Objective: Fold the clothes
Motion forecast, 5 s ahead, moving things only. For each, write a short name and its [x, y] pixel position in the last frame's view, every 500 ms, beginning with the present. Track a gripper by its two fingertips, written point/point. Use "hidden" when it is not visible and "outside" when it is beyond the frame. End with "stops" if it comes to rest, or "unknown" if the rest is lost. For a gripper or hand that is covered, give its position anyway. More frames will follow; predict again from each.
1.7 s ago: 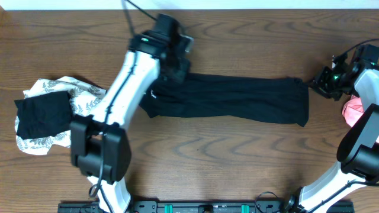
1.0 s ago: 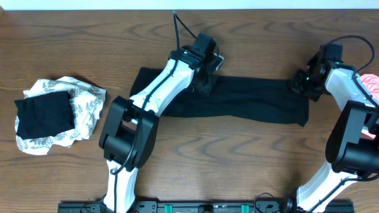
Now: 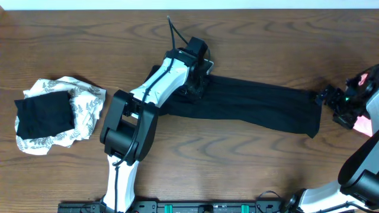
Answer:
black garment: [233, 102] [232, 102] [231, 102] [234, 102] [251, 101] [270, 91] [239, 95] [232, 96] stops
robot's left gripper: [197, 91]/[202, 93] [196, 90]/[201, 92] [197, 88]/[202, 91] [197, 88]/[202, 91] [196, 67]/[201, 69] [154, 49]/[161, 51] [121, 57]/[129, 59] [124, 61]/[132, 62] [177, 67]/[180, 67] [215, 87]/[218, 87] [219, 96]/[221, 97]
robot's right gripper: [313, 100]/[334, 118] [307, 105]/[324, 120] [298, 102]/[309, 112] [299, 114]/[299, 114] [333, 103]/[333, 103] [321, 58]/[321, 58] [227, 72]/[227, 72] [206, 89]/[226, 85] [254, 72]/[274, 73] [264, 91]/[285, 99] [253, 95]/[267, 100]

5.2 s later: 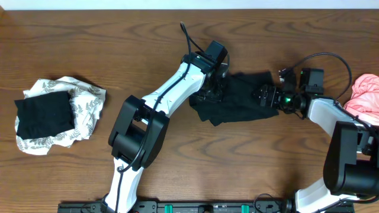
black garment: [235, 98] [235, 98] [234, 98] [253, 100] [254, 99] [244, 102] [226, 104] [215, 103] [219, 107] [224, 110] [226, 110]
robot's left gripper: [218, 98]/[221, 98] [217, 98]/[219, 99] [216, 98]/[219, 99] [212, 94]/[215, 95] [183, 60]/[186, 60] [174, 58]/[178, 58] [173, 58]/[177, 59] [161, 54]/[165, 54] [170, 60]/[173, 60] [208, 89]/[210, 88] [223, 109]/[226, 108]
robot's right gripper: [253, 94]/[272, 100] [273, 92]/[291, 99] [253, 91]/[259, 92] [277, 99]/[277, 99] [276, 80]/[277, 80] [254, 89]/[254, 89] [242, 92]/[242, 91] [234, 79]/[235, 79] [241, 88]/[242, 87] [244, 94]/[245, 94] [244, 86]/[245, 86]

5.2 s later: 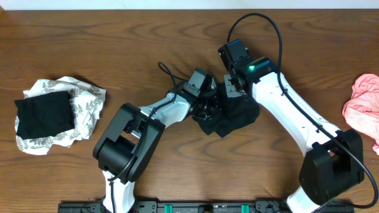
black garment: [227, 110] [226, 110] [221, 110] [206, 110] [203, 111] [201, 113] [199, 114] [197, 116] [197, 117] [195, 118] [192, 121]
robot's left gripper: [227, 111]/[229, 110] [225, 102]/[228, 101] [188, 96]/[193, 94] [133, 85]/[139, 82] [119, 89]/[125, 86] [118, 89]/[124, 86] [118, 89]/[124, 86] [116, 89]/[122, 86] [113, 89]/[120, 86] [114, 89]/[122, 86] [129, 92]/[137, 90]
robot's right gripper: [241, 85]/[242, 85] [240, 85]/[241, 85] [235, 83]/[236, 82] [216, 86]/[217, 85] [211, 91]/[212, 90] [202, 103]/[203, 102] [194, 113]/[197, 105] [185, 126]/[186, 117] [187, 117]/[189, 113] [193, 101]/[195, 99] [200, 108]/[200, 108]

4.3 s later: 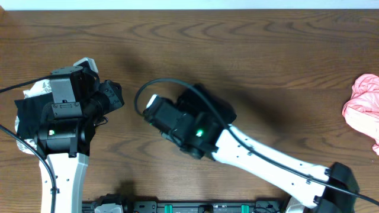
black garment: [197, 117] [194, 120] [191, 122] stops
robot's left gripper: [112, 89]/[120, 86] [123, 92]/[131, 89] [131, 93]/[139, 90] [155, 96]/[163, 95] [179, 99]/[183, 99] [178, 110]/[181, 110] [157, 110]/[163, 109] [157, 105]/[166, 101] [154, 128]/[163, 122] [164, 144]/[178, 127] [177, 143]/[188, 125]
robot's right gripper: [172, 123]/[182, 107] [216, 90]/[216, 90] [185, 126]/[185, 126] [190, 116]/[193, 115] [201, 113]/[201, 113] [207, 138]/[207, 138] [214, 135]/[215, 135] [211, 110]/[231, 105] [208, 105]/[224, 97] [200, 111]/[218, 101] [201, 116]/[204, 115]

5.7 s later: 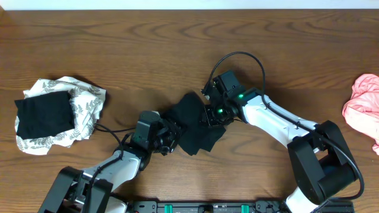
black garment: [193, 123] [195, 124] [177, 89] [77, 58] [52, 71] [51, 94] [49, 112] [46, 112] [45, 117] stops
robot's left gripper: [183, 135]/[188, 126] [188, 127]/[189, 126] [177, 97]/[178, 96] [68, 60]/[68, 59] [36, 100]/[35, 98] [36, 117]/[36, 115] [48, 126]/[47, 121] [35, 128]/[34, 103] [40, 126]/[37, 102] [49, 123]/[47, 100] [48, 110]/[48, 109]
robot's right gripper: [198, 122]/[201, 122] [197, 124]/[212, 121] [233, 94]/[255, 94] [235, 98]/[257, 98] stops

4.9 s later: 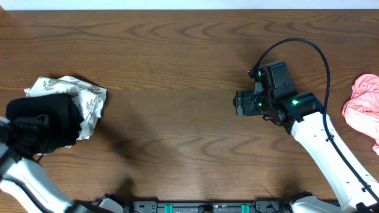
black garment: [45, 122] [51, 104] [50, 109] [46, 111] stops
robot's left gripper: [46, 116]/[46, 115] [63, 92]/[63, 91] [61, 99]/[65, 89] [56, 108]/[64, 94] [115, 109]/[128, 105] [130, 101]/[161, 107] [131, 103]/[161, 109] stops
robot's right gripper: [235, 101]/[257, 100] [236, 105]/[255, 104] [235, 105]/[255, 104] [234, 105]/[256, 104] [244, 90]/[268, 91] [289, 64]/[323, 74] [289, 65]/[323, 74] [289, 70]/[323, 80] [301, 99]/[336, 109] [287, 129]/[318, 137] [281, 133]/[310, 139]

